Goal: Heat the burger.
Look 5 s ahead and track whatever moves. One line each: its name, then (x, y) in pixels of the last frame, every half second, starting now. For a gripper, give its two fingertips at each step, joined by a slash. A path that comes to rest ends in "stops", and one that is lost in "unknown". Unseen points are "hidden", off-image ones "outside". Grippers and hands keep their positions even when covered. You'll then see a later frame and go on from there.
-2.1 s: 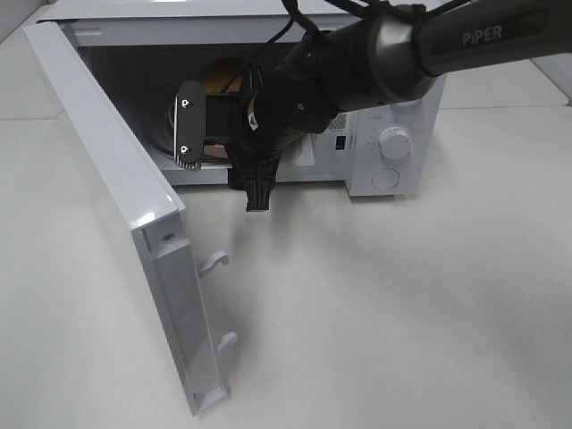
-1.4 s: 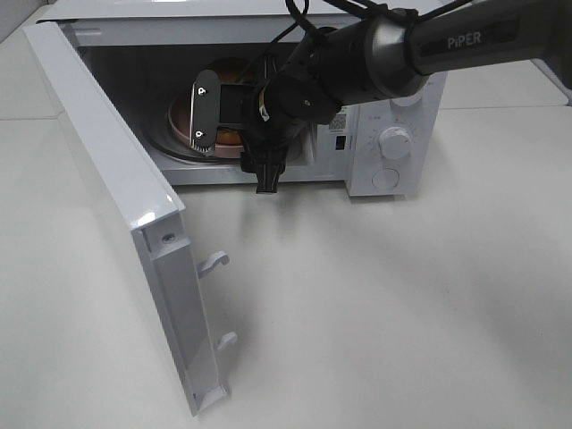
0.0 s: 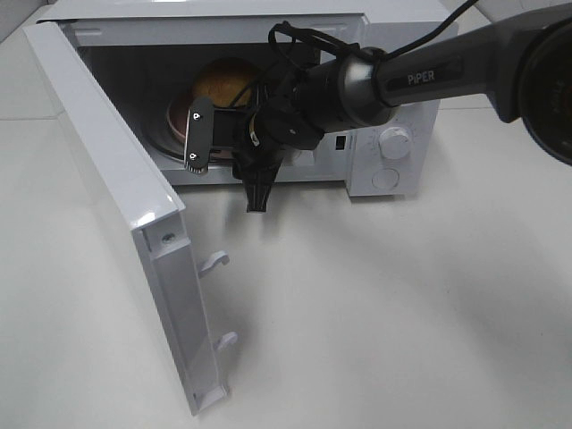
pink plate: (232, 122) (235, 122) (235, 122) (231, 129) (234, 144) (264, 168) (318, 188) (396, 215) (474, 236) (531, 225) (566, 221)
burger: (232, 101) (235, 100) (236, 100) (235, 108) (240, 122) (269, 144) (324, 163) (402, 188) (481, 211) (535, 202) (570, 206)
right gripper: (246, 132)/(243, 163) (243, 137)/(242, 152) (244, 137)/(243, 152) (254, 142)/(254, 158) (272, 157)/(273, 173) (313, 180)/(314, 196) (378, 201)/(381, 217) (464, 229)/(467, 247) (541, 259)/(542, 276) (570, 254)/(570, 271) outside

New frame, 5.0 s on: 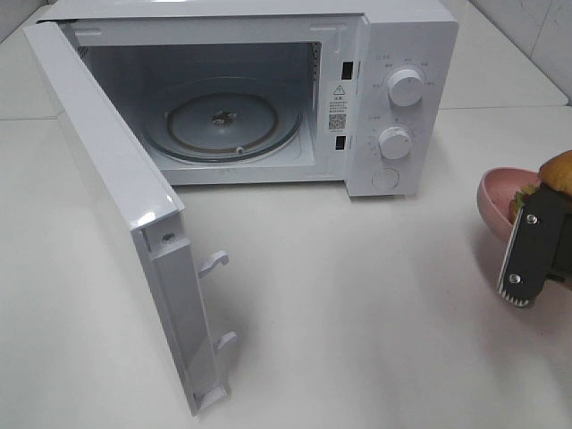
pink plate: (566, 221) (556, 227) (547, 234) (543, 235) stops
burger: (570, 206) hidden hidden hidden (542, 219) stops
right gripper: outside outside (540, 271)/(535, 285) (541, 267)/(535, 299) (553, 253)/(504, 295) (539, 243)/(472, 263) (544, 224)/(493, 227) (570, 228)/(570, 230) outside outside outside

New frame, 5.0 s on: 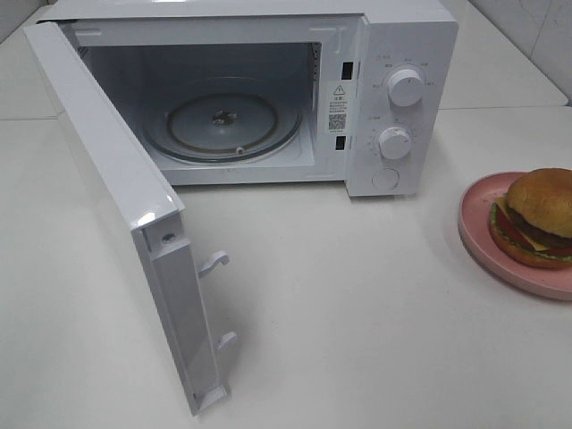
white microwave door: (127, 195) (127, 195) (127, 195) (127, 195) (127, 195) (144, 184) (173, 165) (202, 146) (208, 117) stops
left gripper: outside outside outside outside outside outside outside (114, 126)/(125, 129) (155, 118)/(165, 121) (201, 127)/(212, 131) (258, 131)/(269, 134)

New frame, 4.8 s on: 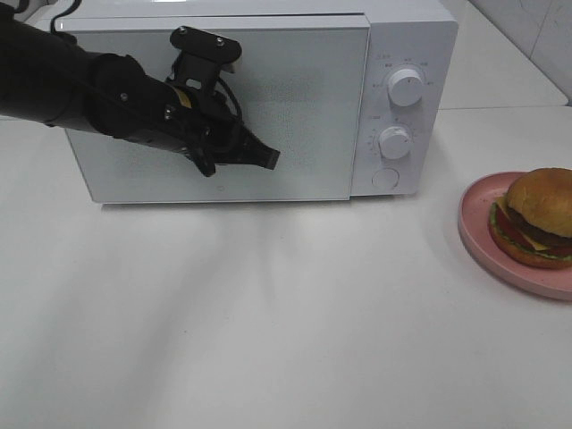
left gripper: (229, 133)/(240, 137) (270, 135)/(281, 139) (253, 170)/(264, 175) (157, 172)/(168, 176) (26, 141)/(35, 144) outside outside outside outside outside outside

